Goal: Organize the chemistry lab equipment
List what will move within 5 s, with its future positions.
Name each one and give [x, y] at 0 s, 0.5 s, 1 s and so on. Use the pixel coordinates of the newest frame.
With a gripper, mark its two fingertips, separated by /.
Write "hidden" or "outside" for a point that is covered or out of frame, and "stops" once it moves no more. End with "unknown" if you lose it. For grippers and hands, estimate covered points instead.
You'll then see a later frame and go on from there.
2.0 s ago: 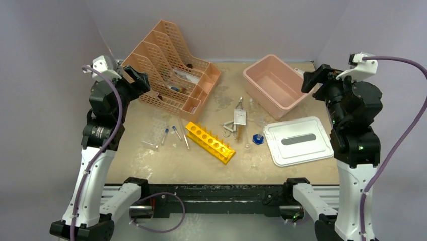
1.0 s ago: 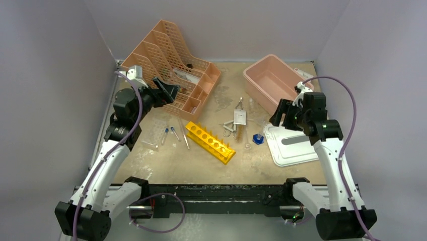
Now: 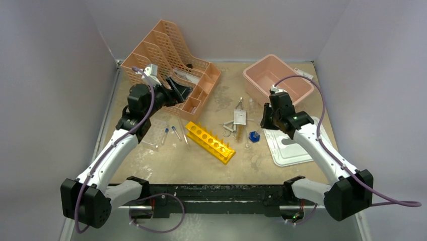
graduated cylinder with blue base: [259, 131] [260, 127] [248, 125] [245, 125] [243, 118] [242, 107] [240, 99] [248, 88] [281, 75] [282, 86] [283, 92]
robot's left gripper: [180, 91]/[192, 89] [208, 102]/[219, 104] [241, 112]/[247, 120] [242, 124]/[245, 130] [244, 123]/[245, 125] [243, 112]/[245, 113] [242, 105]/[245, 106] [223, 97]/[234, 98] [204, 90]/[220, 92] [202, 87]/[219, 89] [207, 84]/[223, 89]
robot's right gripper: [262, 123]/[266, 124] [263, 117]/[267, 117] [255, 115]/[259, 115] [251, 113]/[255, 113] [242, 106]/[251, 106] [237, 99]/[242, 100] [235, 98]/[238, 99] [241, 83]/[244, 83] [279, 67]/[283, 66] [279, 86]/[282, 84] [280, 90]/[285, 86]

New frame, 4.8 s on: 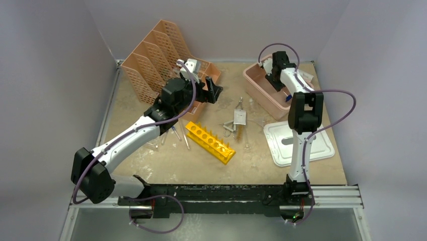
clear glass tube: [247, 136] [247, 136] [247, 136] [247, 136] [247, 136] [250, 136] [254, 135] stops
robot's left gripper: [205, 83]/[222, 88] [200, 81]/[217, 85] [195, 82]/[213, 85] [192, 86]/[211, 87] [193, 87]/[211, 88] stops
robot's right gripper: [280, 90]/[284, 86] [278, 86]/[284, 81] [262, 67]/[270, 65] [247, 118]/[251, 118] [243, 132]/[245, 132] [245, 134]/[248, 134] [247, 128]/[251, 128] [247, 133]/[255, 131] [248, 135]/[255, 133] [251, 130]/[261, 127] [252, 133]/[254, 132]

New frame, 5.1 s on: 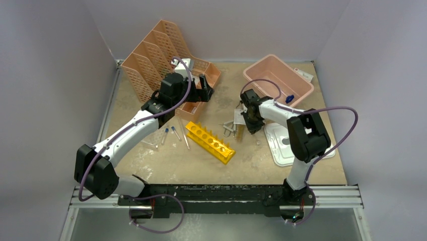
clear glass tube: [255, 134] [254, 130] [263, 90] [281, 76] [278, 82] [277, 86] stops
robot's left gripper: [195, 89]/[213, 90] [195, 89]/[213, 90] [194, 89]/[211, 90] [192, 90]/[209, 90] [199, 77]/[217, 78] [203, 75]/[221, 76] [202, 77]/[220, 78] [194, 81]/[213, 81] [186, 91]/[204, 88] [181, 93]/[198, 89] [180, 94]/[198, 89]
robot's right gripper: [253, 132]/[253, 132] [251, 125]/[251, 125] [260, 80]/[260, 80] [285, 66]/[285, 66] [282, 82]/[282, 82] [281, 86]/[281, 86] [277, 81]/[283, 77] [267, 63]/[277, 61] [242, 109]/[250, 109] [239, 118]/[248, 120] [236, 116]/[245, 119]

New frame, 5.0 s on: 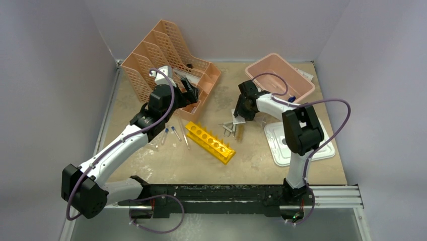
small white packet: [238, 116] [238, 113] [239, 110] [262, 68] [271, 69] [263, 78] [260, 79] hidden hidden hidden hidden
robot's left gripper: [180, 94]/[198, 89] [180, 94]/[198, 90] [181, 95]/[198, 91] [183, 92]/[201, 89] [189, 87]/[207, 86] [190, 85]/[208, 84] [191, 82]/[209, 82] [190, 82]/[208, 81] [185, 86]/[203, 84] [183, 89]/[201, 86] [183, 90]/[201, 87]
robot's right gripper: [237, 116]/[245, 119] [242, 115]/[244, 116] [241, 111]/[241, 111] [257, 71]/[257, 71] [275, 70]/[275, 70] [262, 84]/[262, 84] [265, 73]/[272, 72] [254, 77]/[262, 73] [246, 99]/[257, 93] [246, 108]/[259, 103] [247, 108]/[259, 105]

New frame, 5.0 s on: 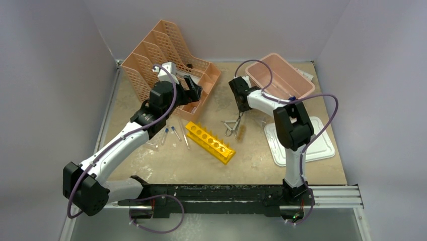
small clear glass beaker: [255, 160] [255, 160] [255, 160] [255, 160] [255, 160] [255, 160] [254, 159] [253, 157] [253, 157] [253, 155] [253, 140]
robot's left gripper: [183, 90]/[201, 87] [183, 91]/[200, 88] [183, 91]/[200, 88] [184, 91]/[202, 89] [191, 95]/[207, 93] [189, 98]/[205, 97] [186, 97]/[202, 97] [183, 100]/[200, 100] [184, 99]/[201, 99] [186, 95]/[203, 96] [185, 94]/[202, 95]
robot's right gripper: [247, 108]/[258, 105] [245, 107]/[257, 104] [246, 105]/[257, 103] [243, 101]/[253, 100] [241, 111]/[252, 112] [246, 149]/[256, 150] [247, 161]/[258, 162] [244, 152]/[260, 152] [246, 150]/[262, 151] [246, 152]/[262, 153] [241, 140]/[254, 141]

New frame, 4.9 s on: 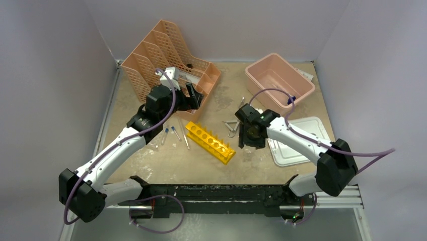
small clear glass beaker: [250, 148] [268, 94] [287, 94] [284, 100] [283, 101] [283, 101] [283, 101] hidden hidden hidden hidden
robot's left gripper: [186, 95]/[203, 95] [184, 92]/[202, 92] [185, 86]/[202, 86] [186, 84]/[204, 85] [187, 84]/[205, 85] [187, 83]/[205, 84] [183, 82]/[201, 82] [166, 92]/[184, 87] [161, 98]/[179, 92] stops
robot's right gripper: [243, 146]/[255, 147] [263, 89]/[275, 92] [282, 91]/[293, 95] [279, 100]/[289, 102] [277, 103]/[288, 105] [277, 94]/[293, 97] [264, 76]/[277, 74] [249, 109]/[255, 108] [243, 116]/[248, 117] [244, 119]/[246, 119] [245, 111]/[245, 111]

